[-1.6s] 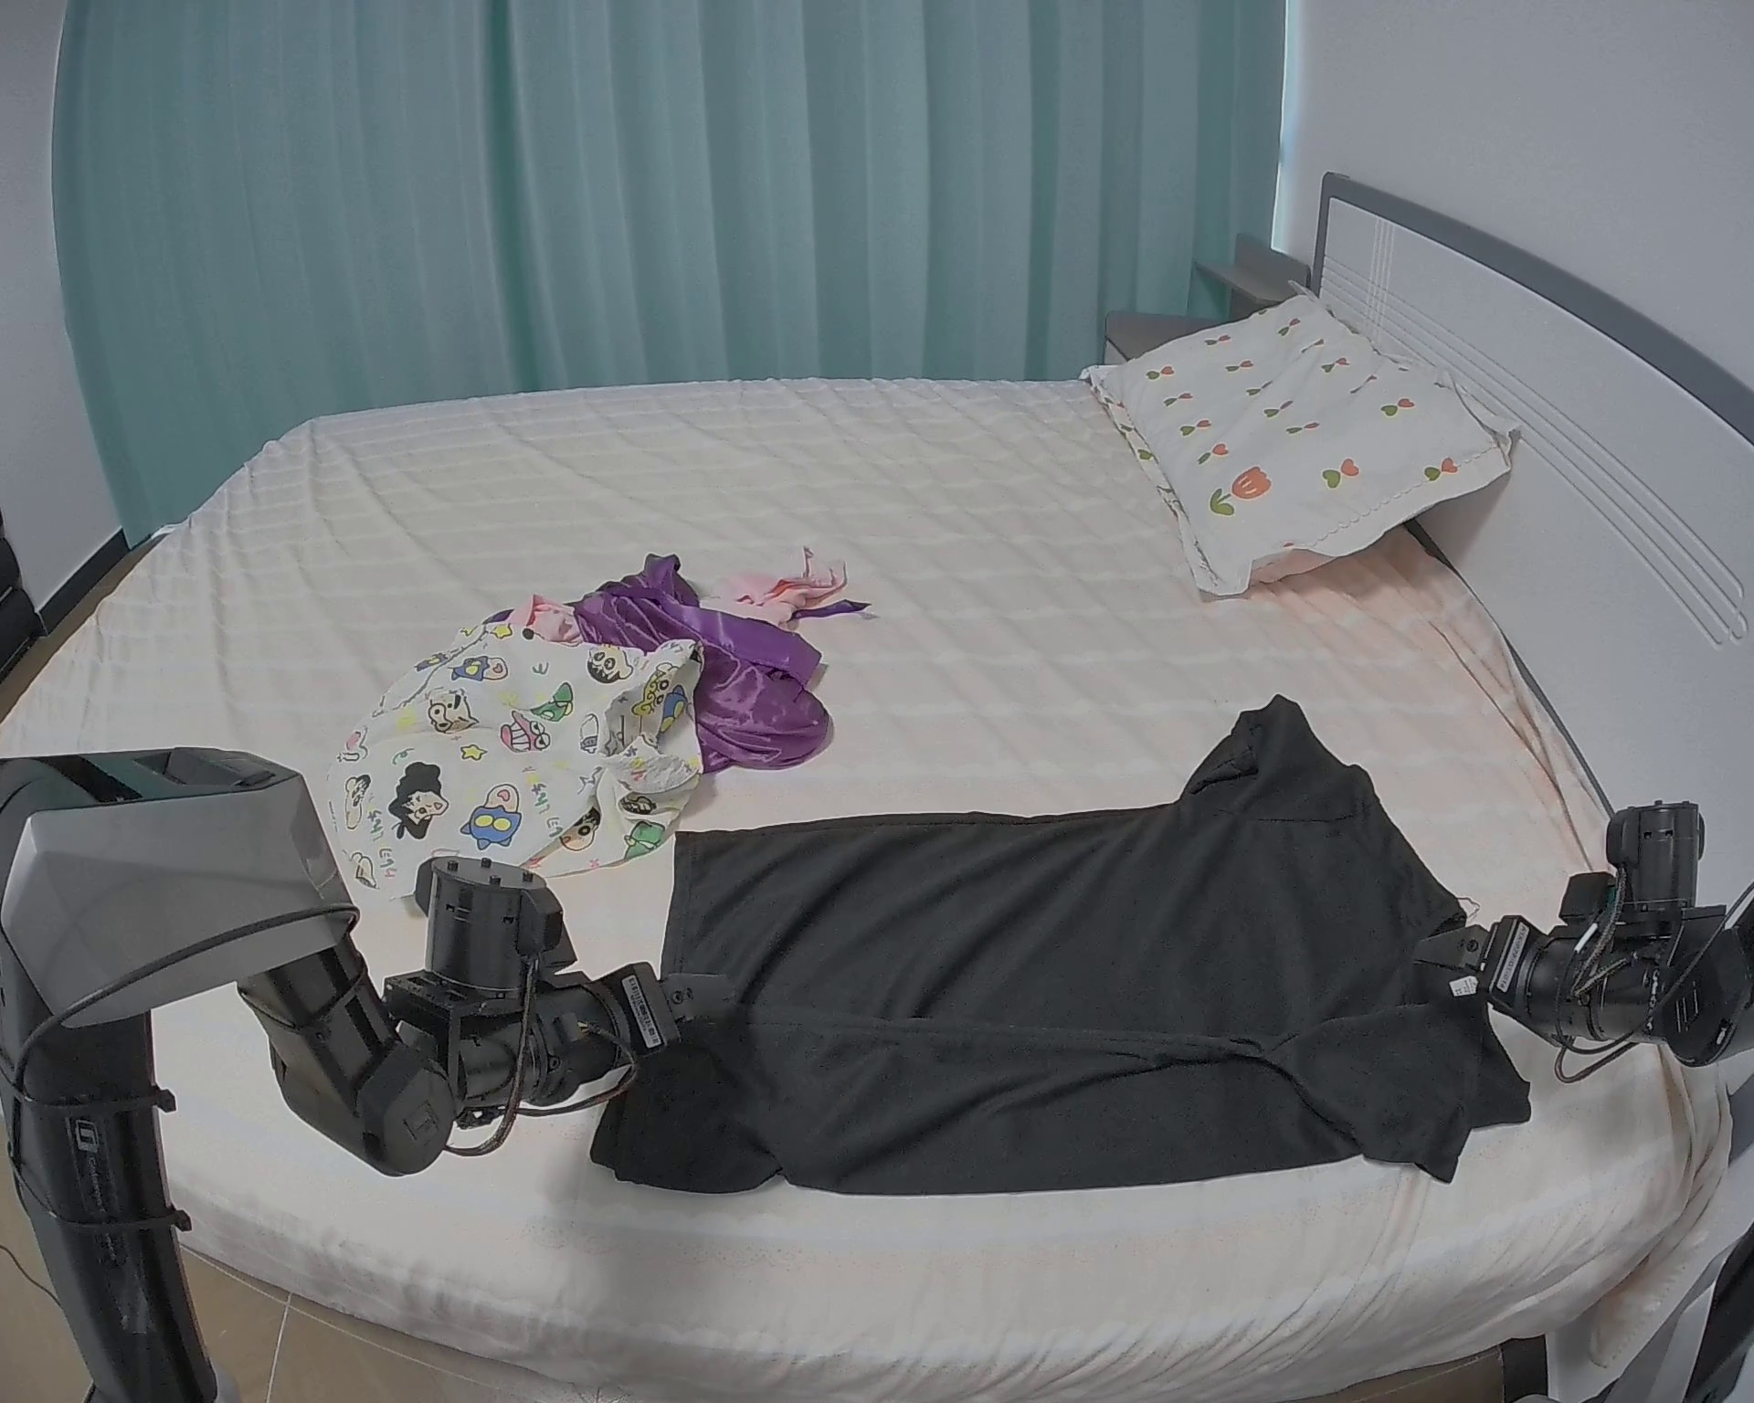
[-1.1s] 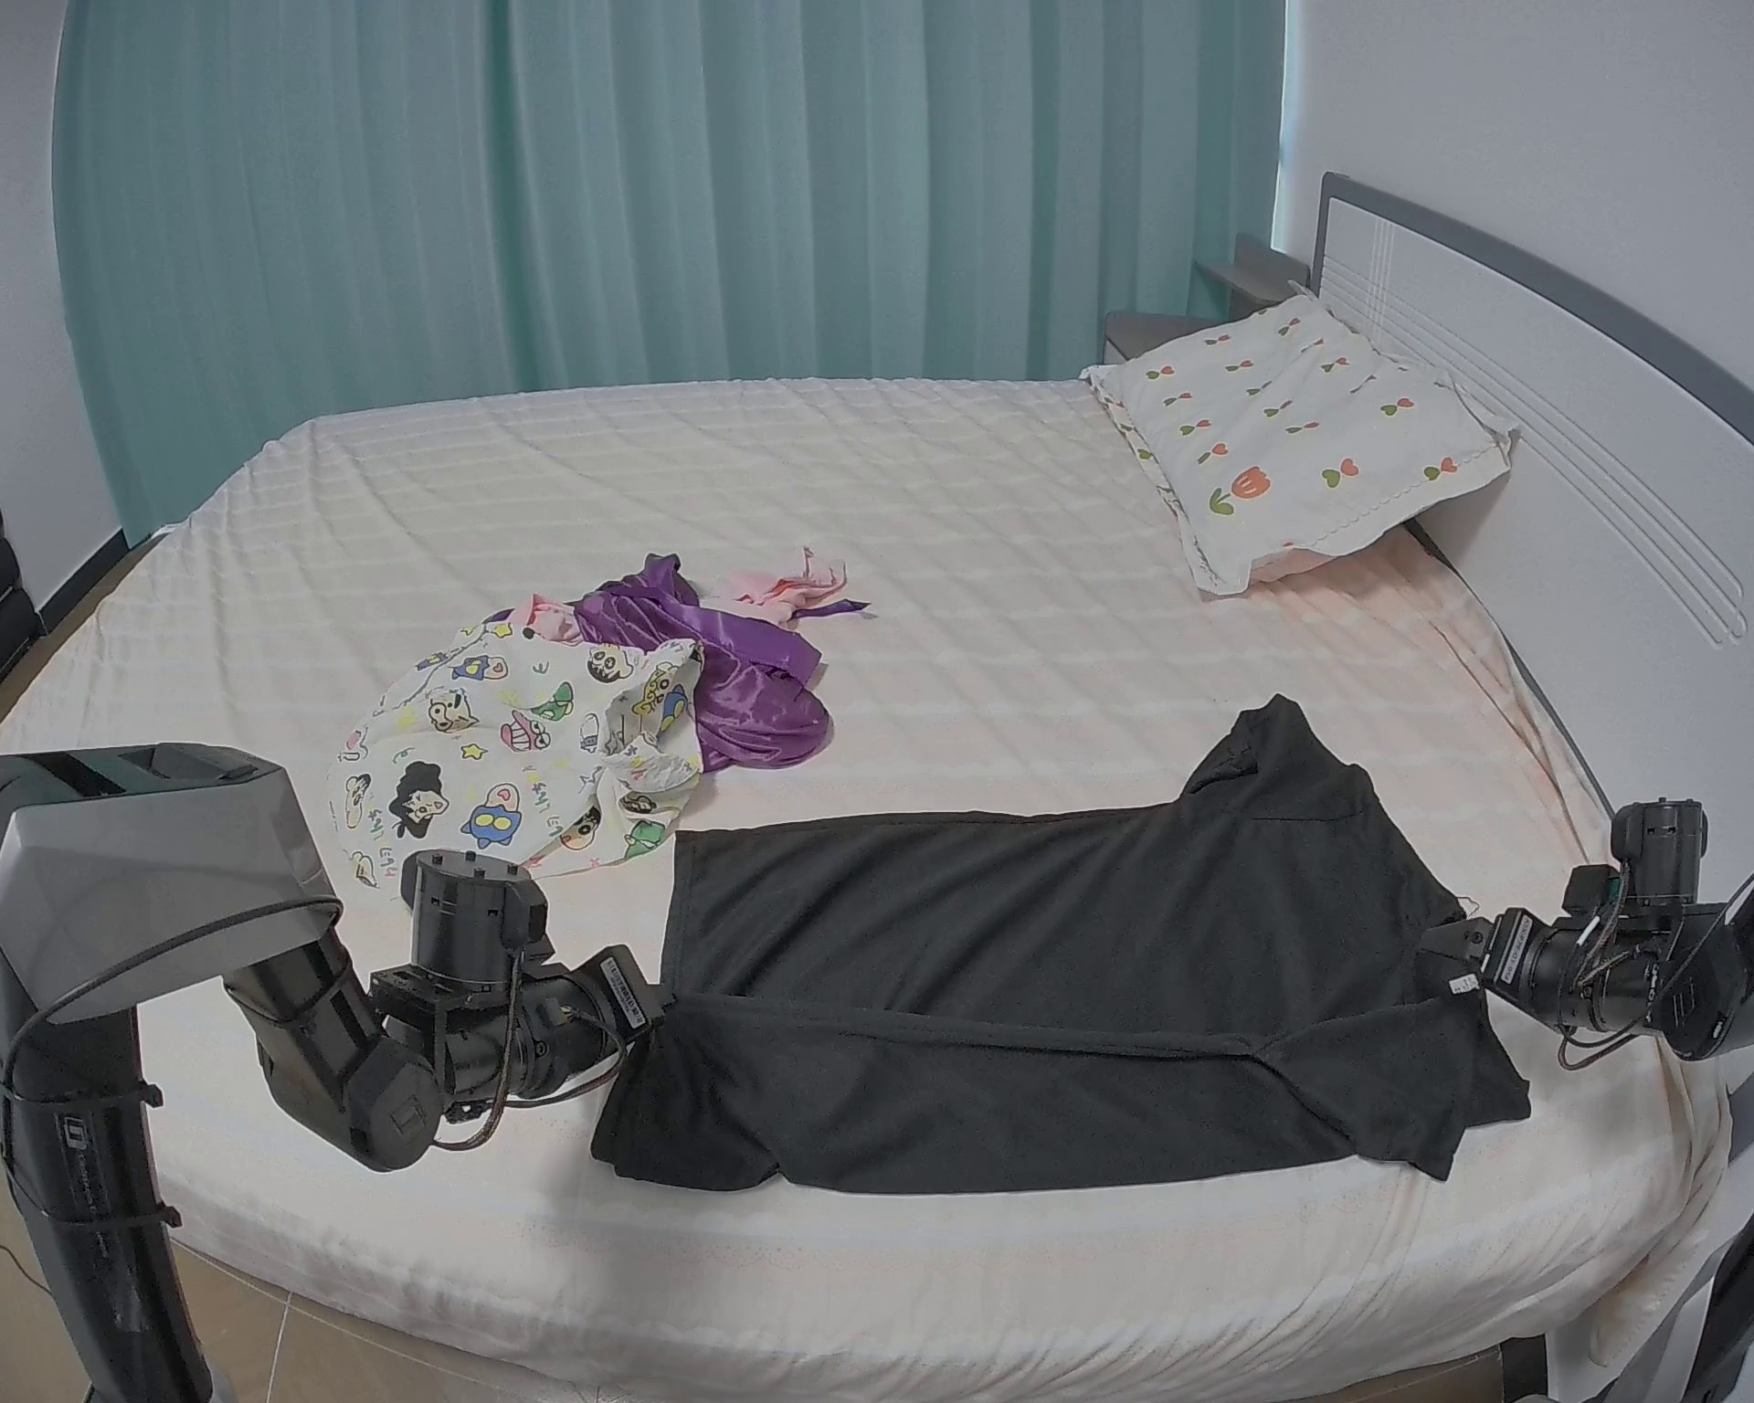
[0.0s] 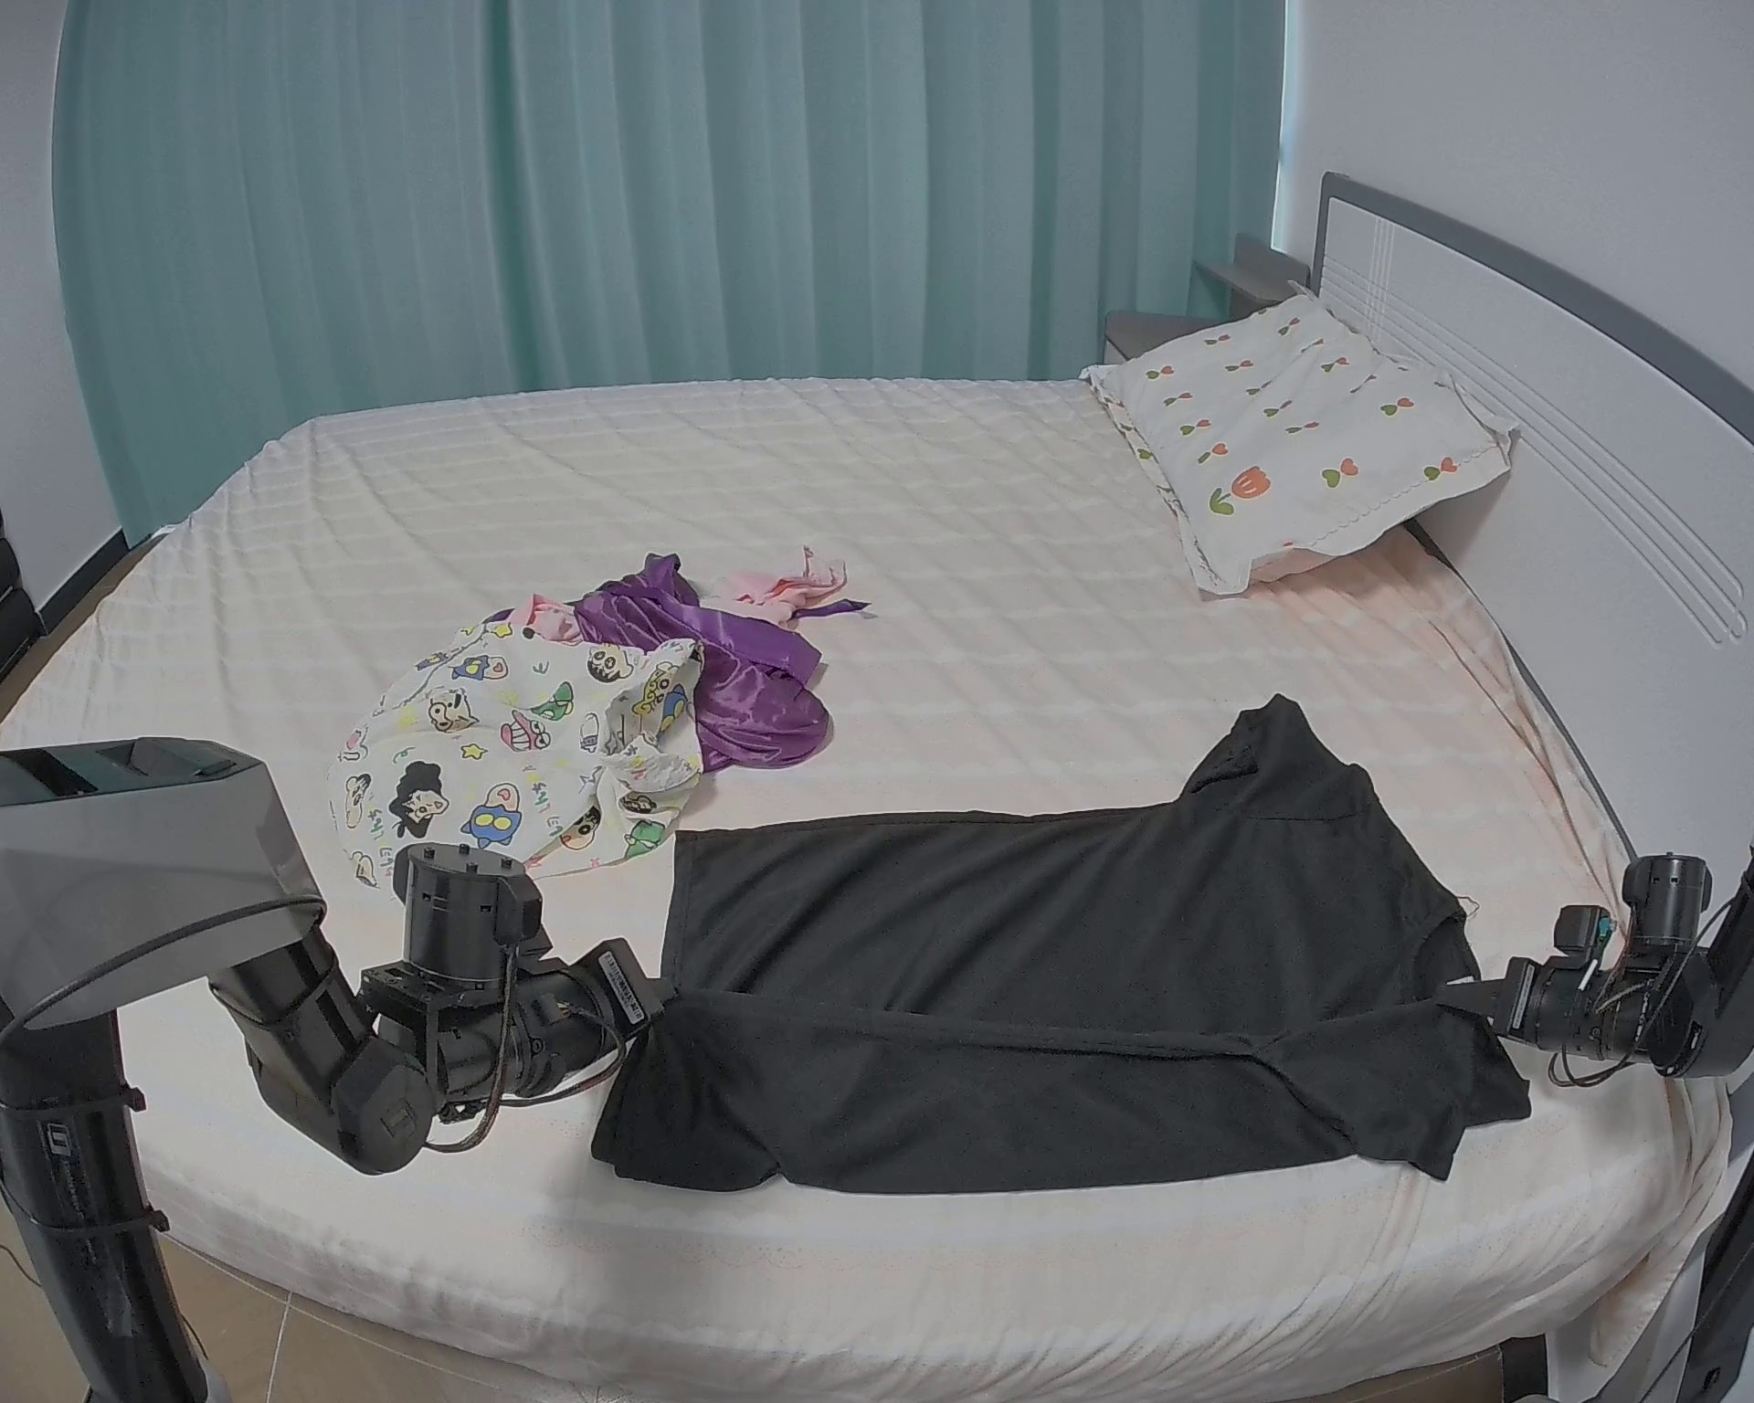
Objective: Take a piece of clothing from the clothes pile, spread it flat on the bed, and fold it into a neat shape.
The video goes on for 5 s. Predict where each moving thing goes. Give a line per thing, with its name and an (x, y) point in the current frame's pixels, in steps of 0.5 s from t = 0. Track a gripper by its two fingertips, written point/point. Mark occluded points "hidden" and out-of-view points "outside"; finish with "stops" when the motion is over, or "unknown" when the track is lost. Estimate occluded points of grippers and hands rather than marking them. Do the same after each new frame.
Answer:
robot's left gripper: (664, 993)/(671, 989) (648, 1005)/(655, 1001) (614, 1031)/(621, 1026) (597, 1116)/(605, 1112) (581, 1142)/(588, 1138) (583, 1079)/(590, 1074) (617, 1041)/(623, 1036) (639, 1053)/(645, 1048) (604, 1072)/(680, 995) (575, 1064)/(638, 974) (578, 1084)/(632, 989)
robot's right gripper: (1441, 990)/(1461, 997) (1470, 968)/(1473, 970) (1492, 954)/(1495, 955) (1527, 951)/(1529, 951) (1531, 954)/(1533, 954) (1506, 954)/(1509, 954) (1481, 950)/(1483, 950) (1459, 966)/(1462, 966) (1437, 953)/(1485, 971) (1475, 876)/(1529, 939) (1448, 974)/(1494, 1068)

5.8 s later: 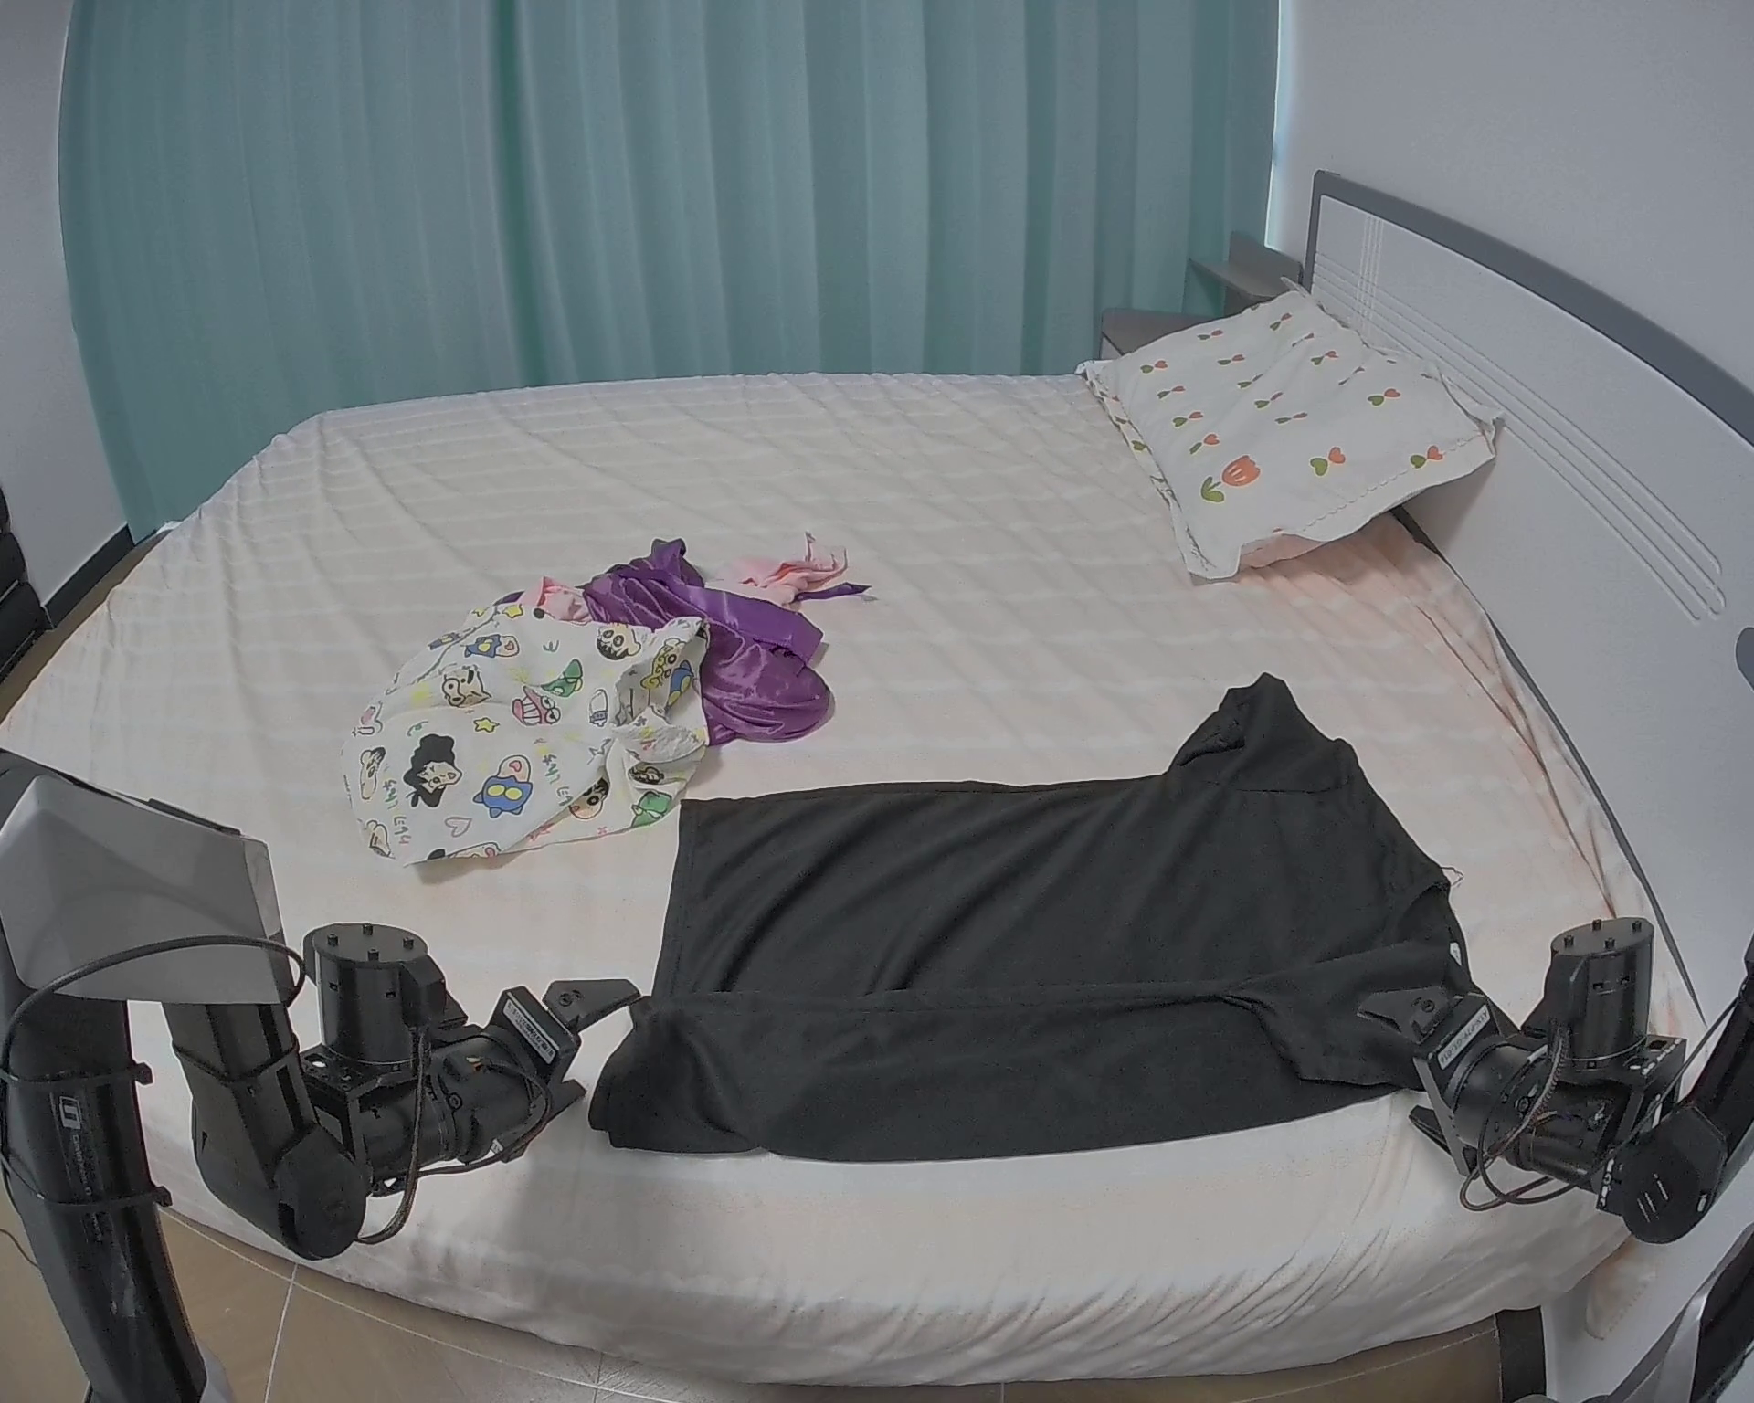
black T-shirt: (1074, 951) (1074, 950) (1074, 949) (1075, 948) (1078, 948) (1080, 949) (1080, 951) (1079, 956) (1078, 985) (1076, 1013) (1067, 1037)
robot's right gripper: (1371, 1006)/(1417, 1109) (1348, 988)/(1394, 1092) (1371, 1043)/(1373, 1048) (1403, 1024)/(1405, 1029) (1416, 932)/(1419, 938) (1429, 948)/(1433, 953) (1407, 972)/(1467, 1023) (1378, 937)/(1466, 1010) (1365, 899)/(1447, 972) (1365, 926)/(1446, 998) (1362, 927)/(1444, 998)

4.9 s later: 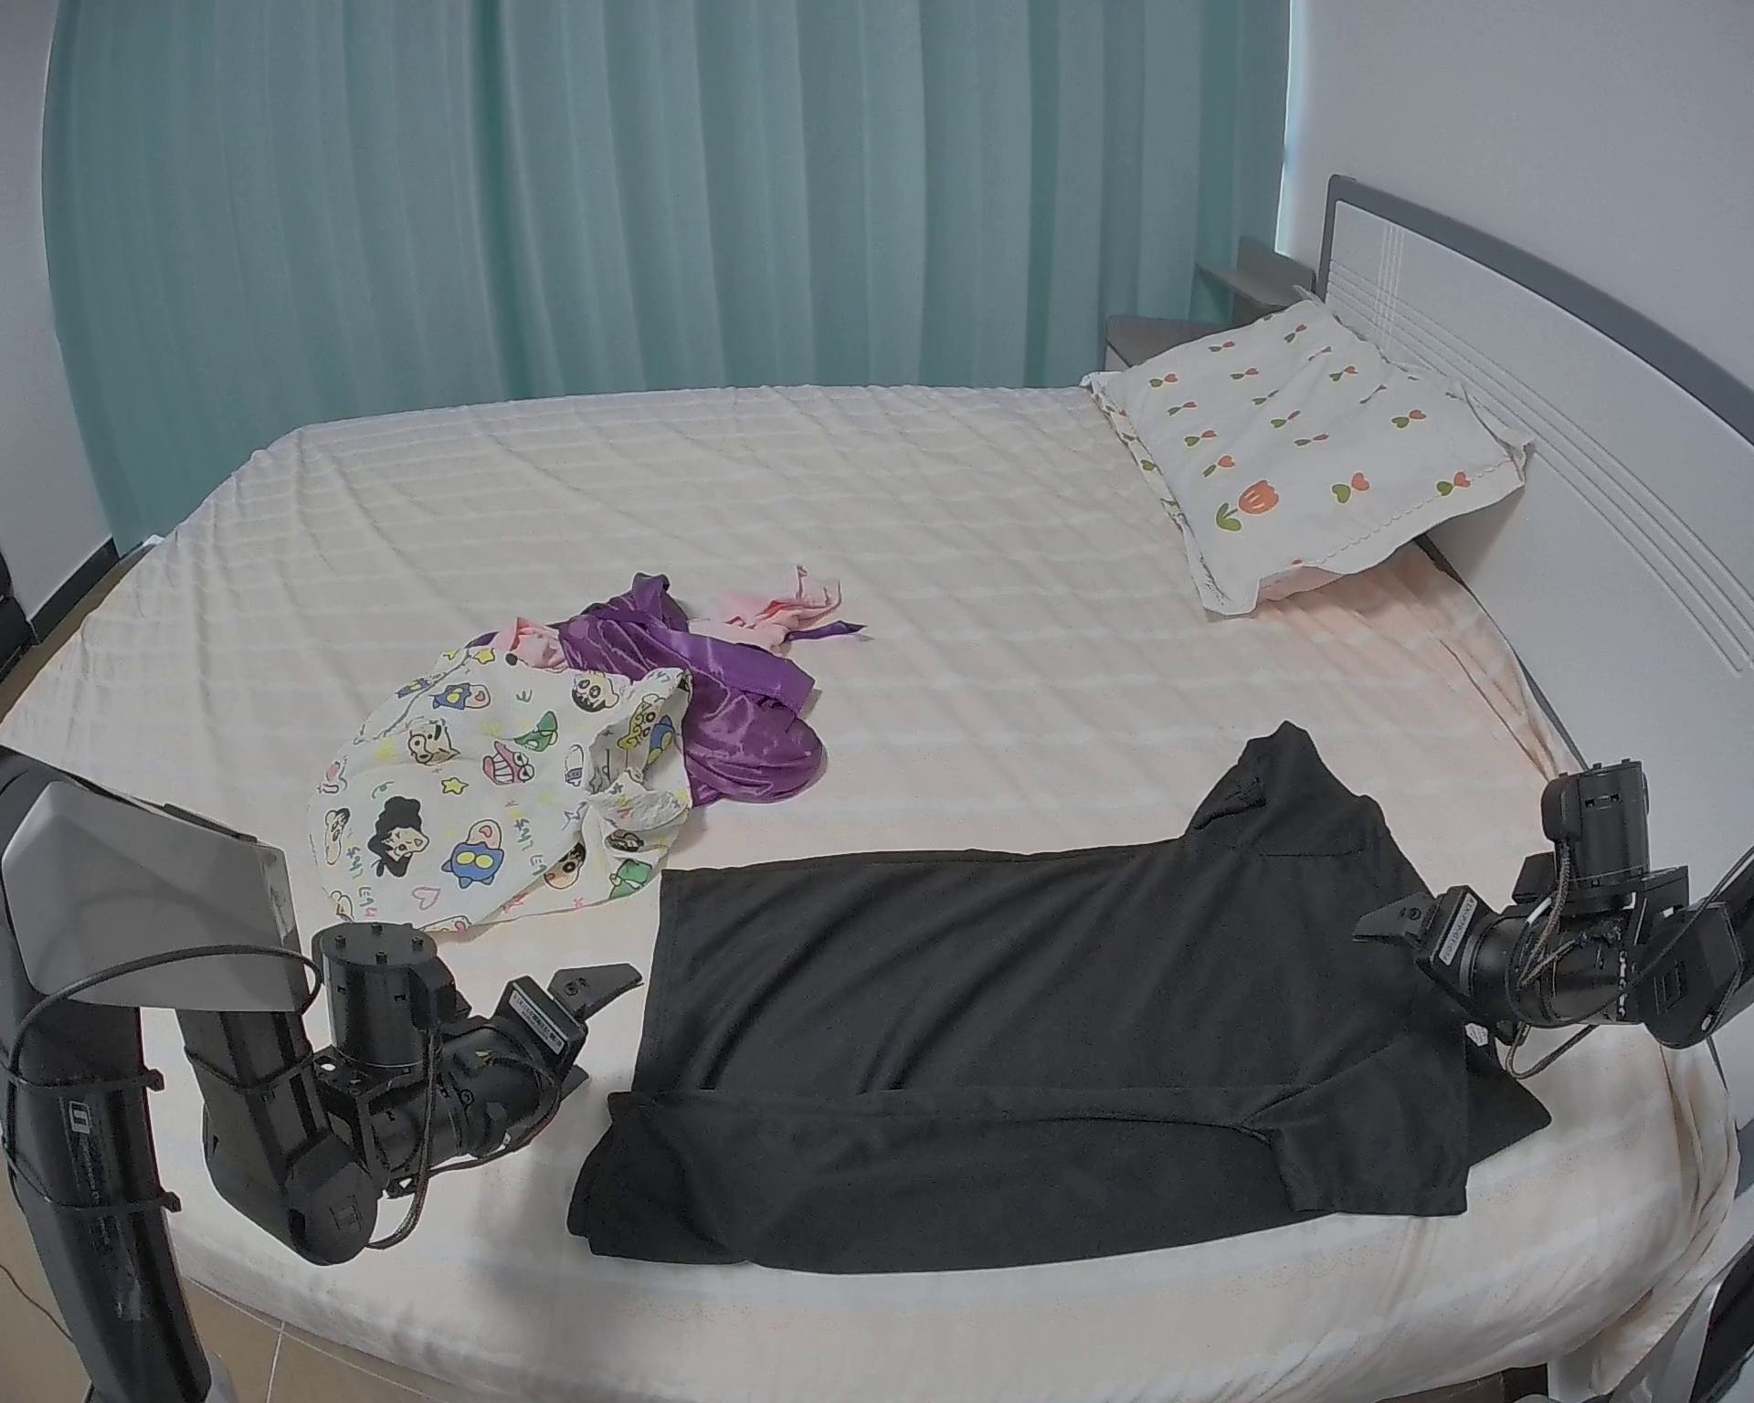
black T-shirt: (1074, 1036) (1036, 1043) (997, 1050) (981, 1052) (981, 1052) (981, 1052) (981, 1052) (973, 1044) stops
robot's left gripper: (579, 1068)/(633, 975) (551, 1021)/(606, 926) (539, 944)/(622, 873) (543, 884)/(631, 834) (559, 887)/(644, 839) (568, 916)/(646, 874) (589, 889)/(595, 886) (559, 840)/(564, 836) stops
robot's right gripper: (1362, 928)/(1444, 999) (1362, 927)/(1444, 998) (1364, 923)/(1446, 995) (1380, 917)/(1451, 991) (1387, 913)/(1456, 988) (1382, 919)/(1451, 993) (1383, 917)/(1453, 991) (1358, 842)/(1429, 914) (1269, 797)/(1343, 839) (1237, 802)/(1309, 838) (1278, 820)/(1281, 823)

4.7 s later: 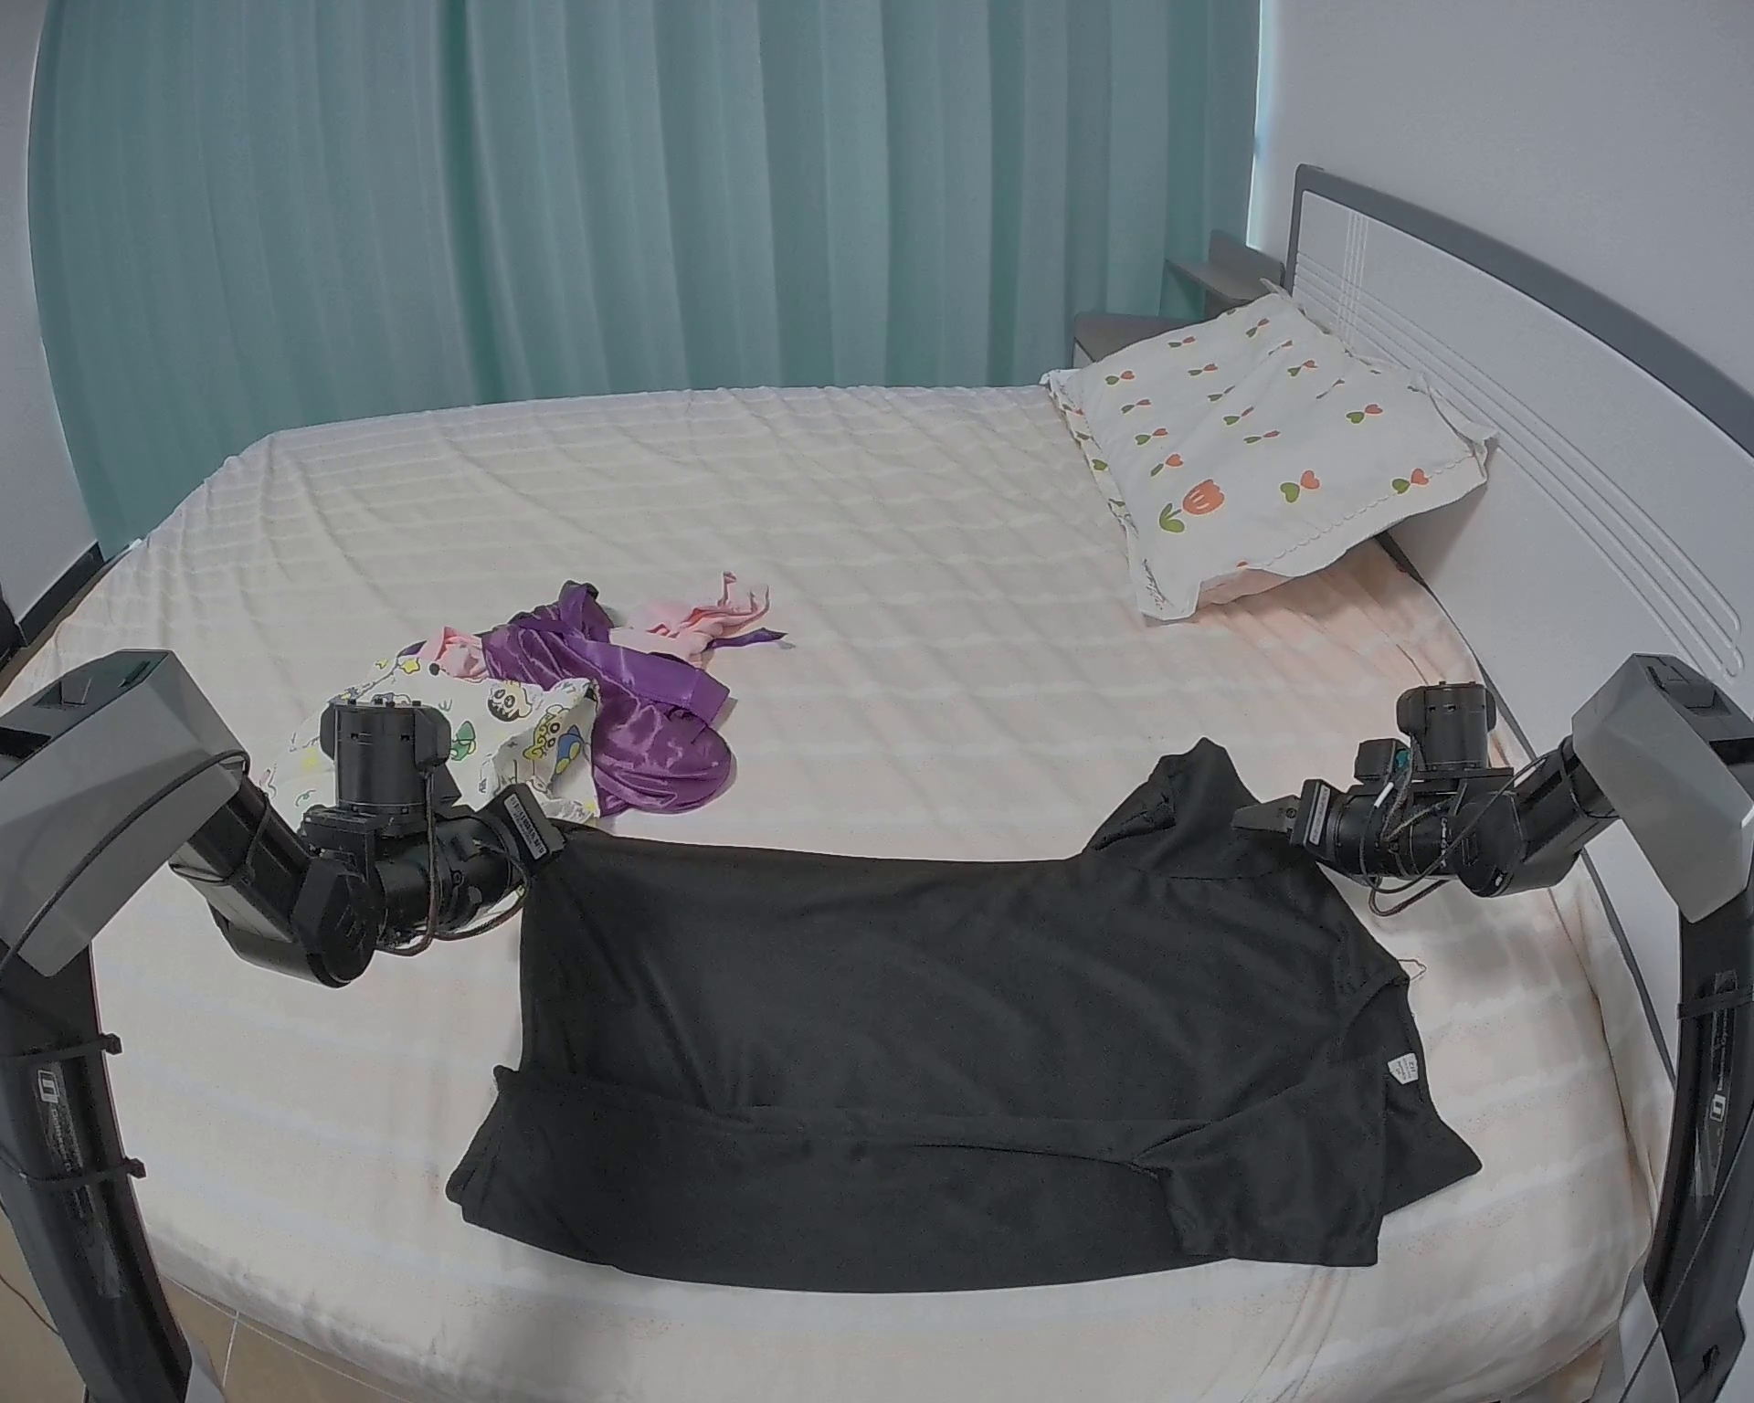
black T-shirt: (970, 1041) (965, 1038) (960, 1035) (956, 1042) (958, 1065) (961, 1089) (964, 1113) stops
robot's left gripper: (552, 843)/(557, 839) (544, 835)/(549, 830) (523, 822)/(528, 818) (506, 836)/(511, 832) (497, 919)/(503, 915) (497, 1024)/(503, 1021) (453, 1088)/(542, 1030) (447, 1050)/(493, 943) (448, 1062)/(490, 957) (453, 1083)/(496, 979) (454, 1088)/(497, 985)
robot's right gripper: (1242, 817)/(1294, 845) (1297, 808)/(1300, 811) (1314, 772)/(1317, 775) (1347, 796)/(1350, 799) (1374, 886)/(1377, 888) (1378, 1010)/(1383, 1011) (1374, 959)/(1427, 992) (1305, 931)/(1374, 972) (1270, 955)/(1345, 991) (1320, 998)/(1324, 1000) (1346, 1023)/(1352, 1025)

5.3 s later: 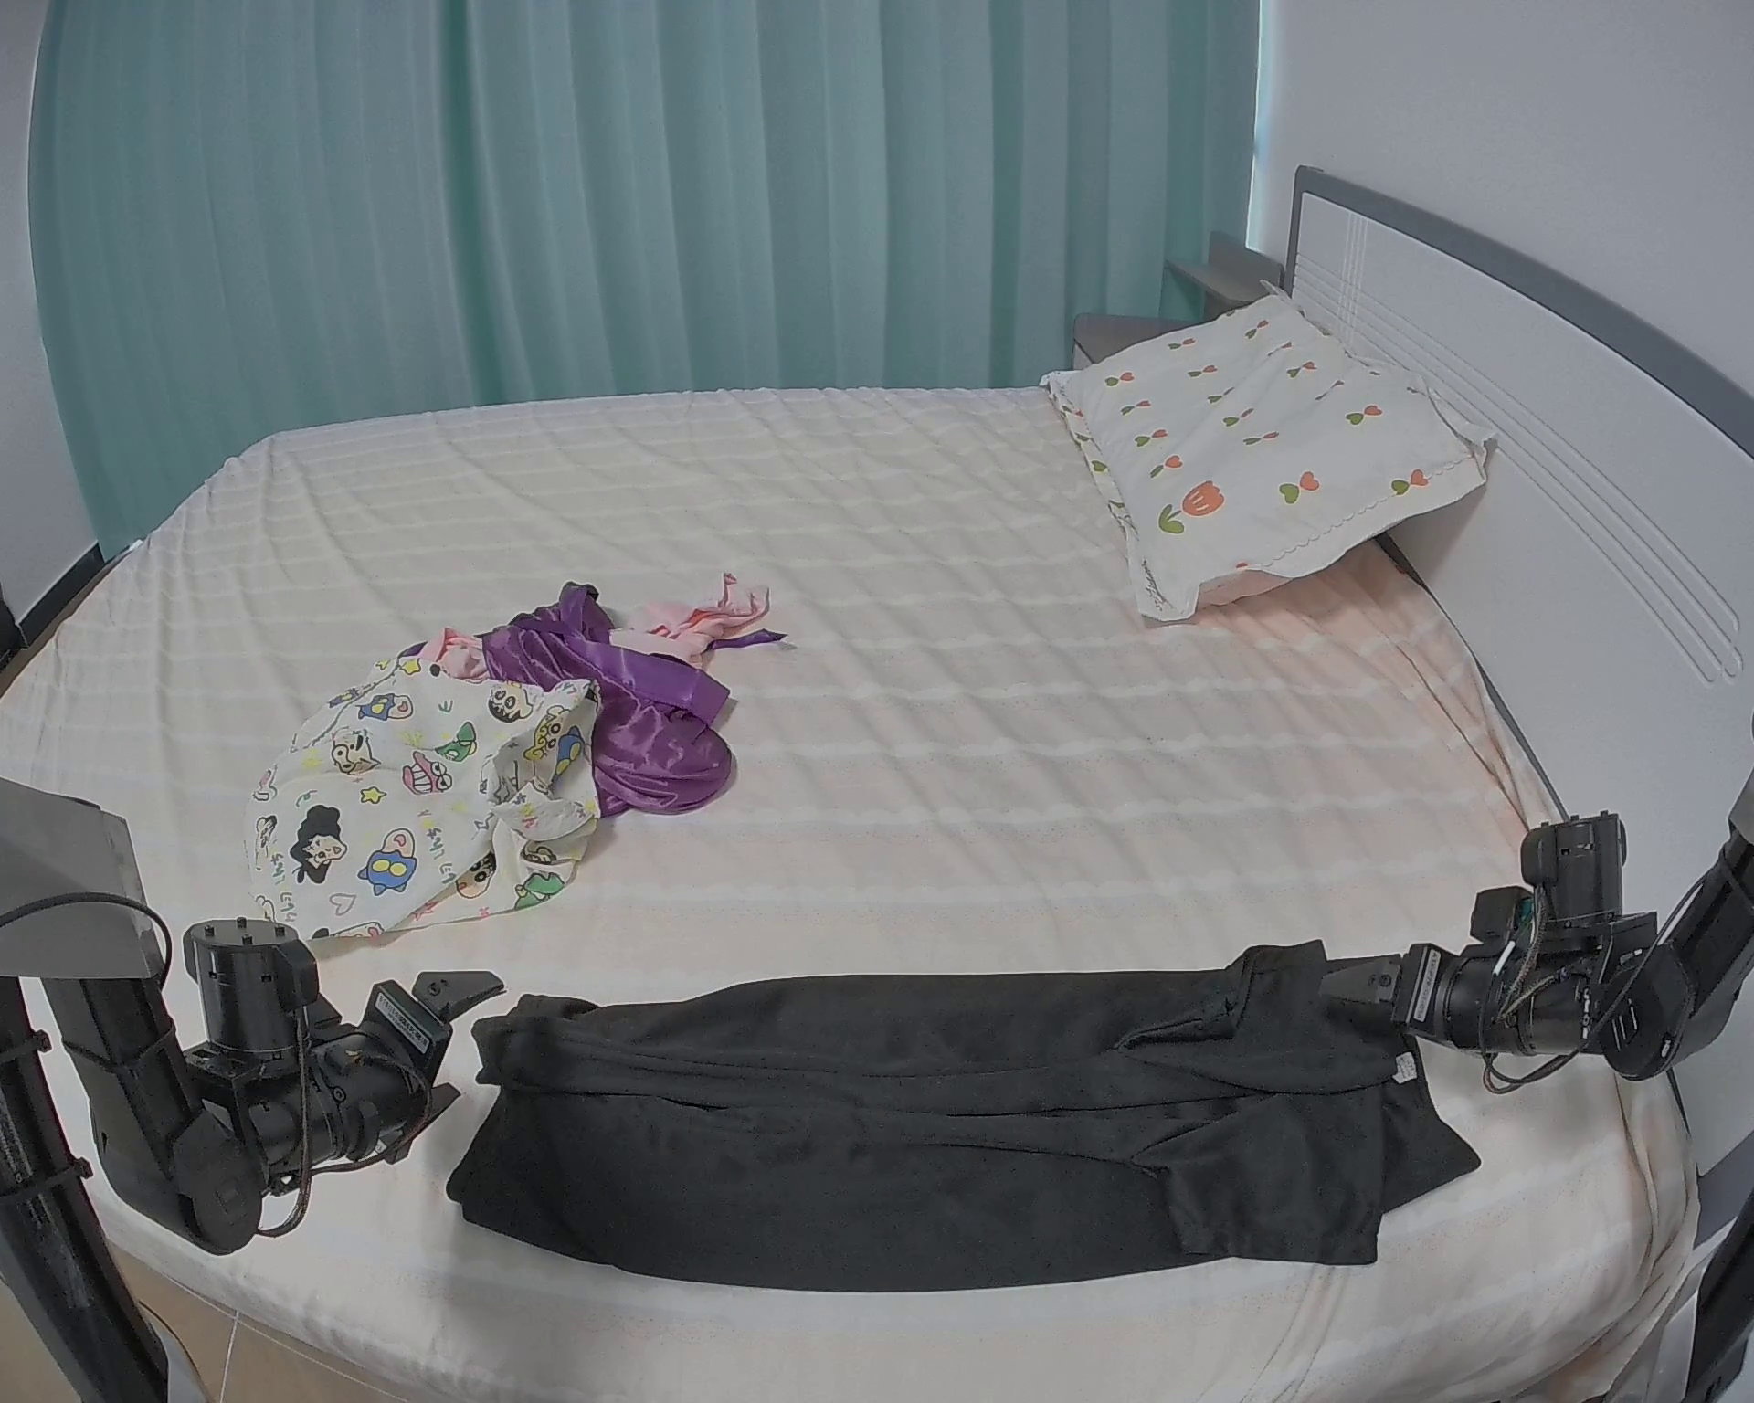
black T-shirt: (965, 1121) (965, 1121) (965, 1121) (965, 1121) (965, 1121) (965, 1118) (965, 1118) (965, 1105) (974, 1081) (999, 1069) (1015, 1077)
robot's left gripper: (454, 1088)/(498, 984) (456, 1088)/(499, 985) (459, 1091)/(503, 988) (460, 1093)/(505, 990) (463, 1093)/(504, 987) (466, 1069)/(496, 958) (470, 1079)/(502, 967) (471, 1081)/(502, 969) (470, 1080)/(502, 969) (462, 1053)/(493, 941) (524, 1028)/(579, 921)
robot's right gripper: (1325, 985)/(1404, 1015) (1231, 921)/(1308, 994) (1156, 950)/(1240, 1020) (1129, 919)/(1205, 1001) (1124, 879)/(1183, 976) (1138, 881)/(1197, 972) (1199, 896)/(1270, 979) (1236, 932)/(1305, 1015) (1237, 930)/(1306, 1013) (1248, 920)/(1316, 1005) (1260, 911)/(1326, 997)

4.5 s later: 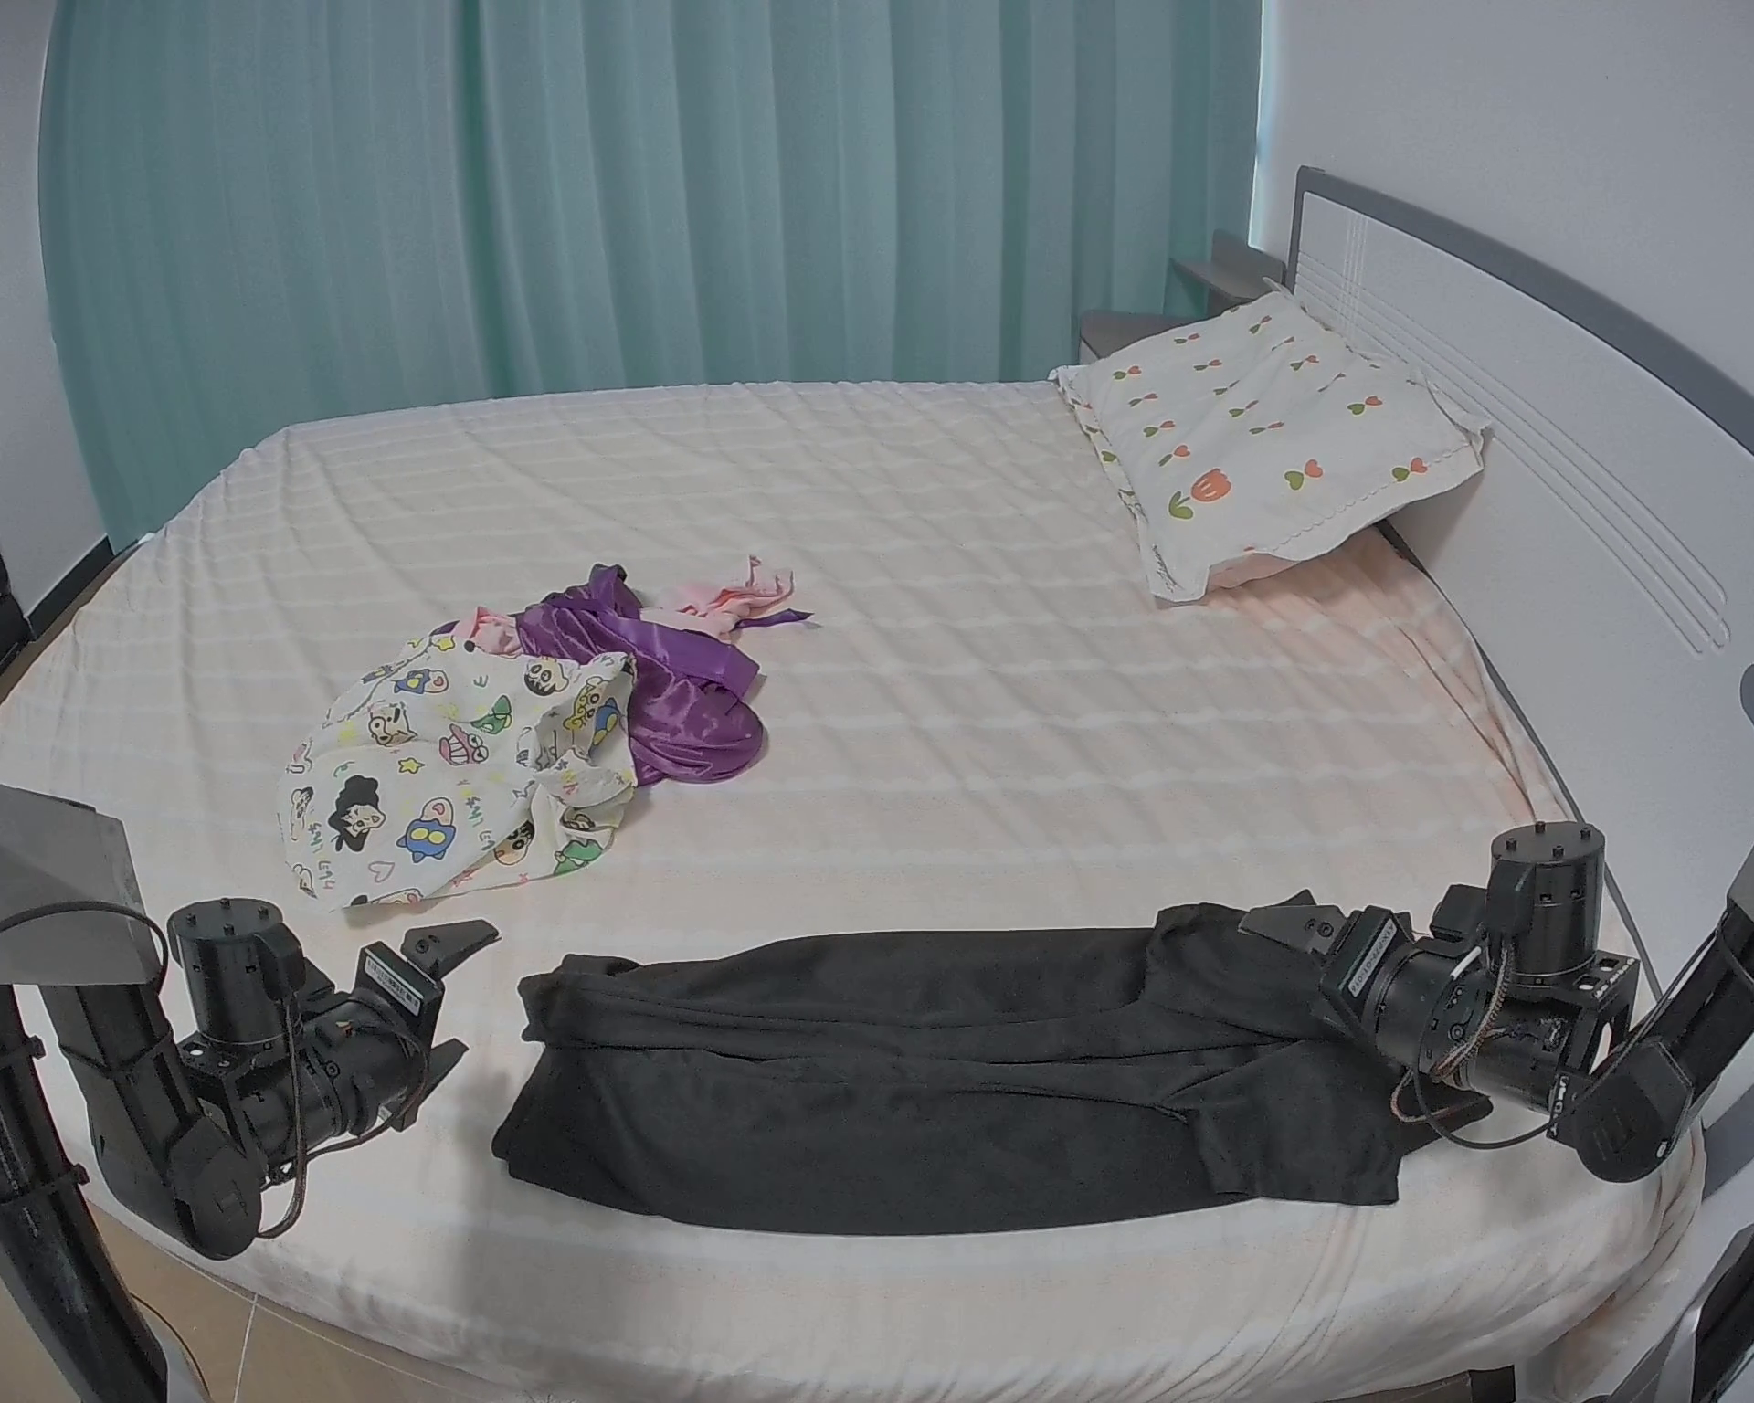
robot's left gripper: (461, 1045)/(492, 934) (528, 1029)/(585, 922) (581, 1029)/(667, 929) (563, 1027)/(671, 937) (550, 1038)/(664, 952) (527, 1025)/(650, 942) (631, 1059)/(751, 973) (642, 1070)/(759, 989) (635, 1059)/(729, 994) (659, 1012)/(666, 1006) (654, 943)/(661, 937)
robot's right gripper: (1250, 918)/(1318, 1003) (1260, 911)/(1326, 997) (1259, 912)/(1326, 998) (1257, 915)/(1324, 1000) (1256, 917)/(1323, 1002) (1253, 920)/(1321, 1004) (1250, 927)/(1318, 1011) (1246, 933)/(1315, 1016) (1244, 932)/(1313, 1015) (1246, 940)/(1318, 1021) (1301, 966)/(1371, 1049)

